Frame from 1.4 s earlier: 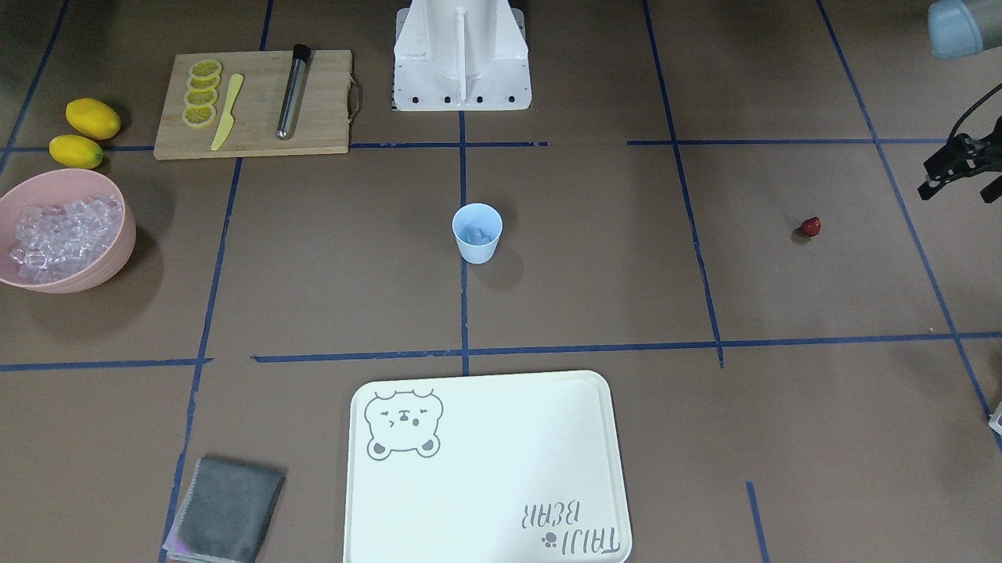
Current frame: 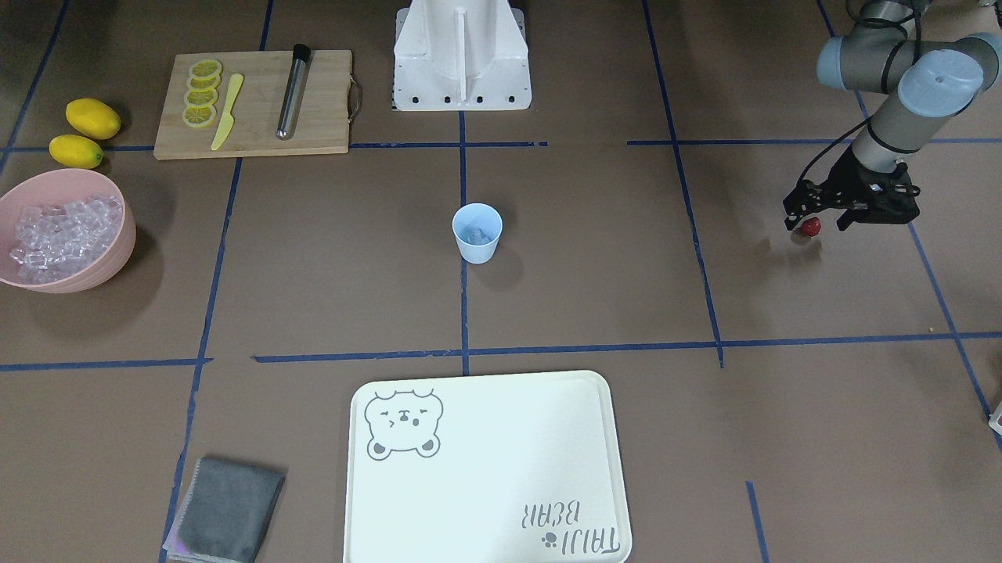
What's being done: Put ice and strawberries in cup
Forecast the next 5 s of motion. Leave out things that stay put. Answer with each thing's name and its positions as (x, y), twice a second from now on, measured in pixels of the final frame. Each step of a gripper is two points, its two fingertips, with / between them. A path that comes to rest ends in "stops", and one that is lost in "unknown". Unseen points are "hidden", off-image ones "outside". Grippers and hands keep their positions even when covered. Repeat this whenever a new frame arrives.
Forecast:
red strawberry: (809, 227) (809, 227) (809, 226) (809, 224) (776, 185) (717, 160) (633, 172) (550, 184) (487, 197) (484, 216) (480, 235)
black gripper: (789, 228)/(841, 228) (795, 231)/(829, 231) (798, 230)/(823, 230) (800, 227)/(819, 227) (766, 188)/(786, 189) (706, 163)/(728, 164) (622, 175)/(645, 176) (538, 187)/(562, 187) (473, 195)/(503, 195) (462, 195)/(508, 195) (450, 194)/(514, 195)

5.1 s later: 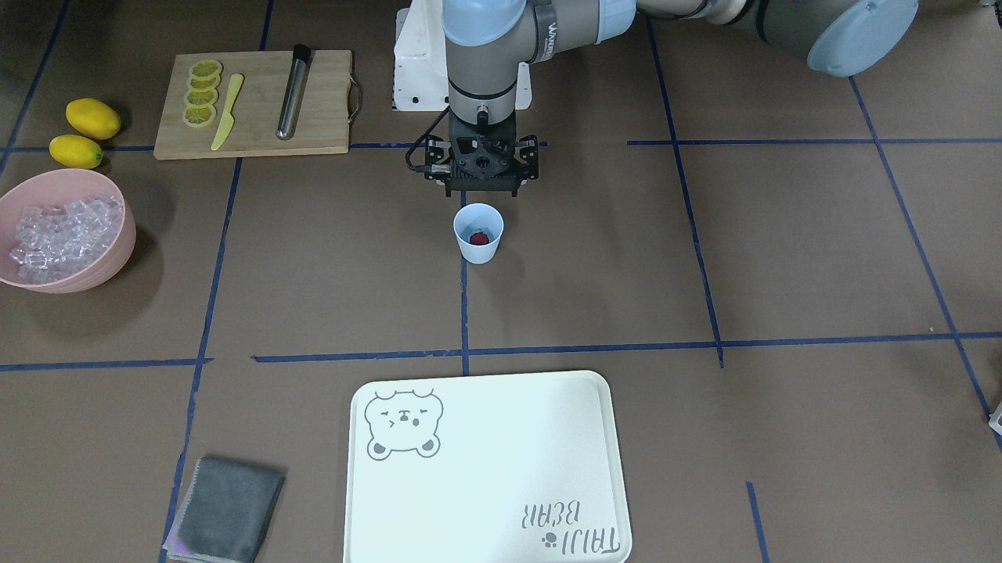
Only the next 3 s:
black gripper: (448, 194)/(515, 195) (547, 189)/(616, 196) (612, 186)/(683, 197) outside outside outside outside

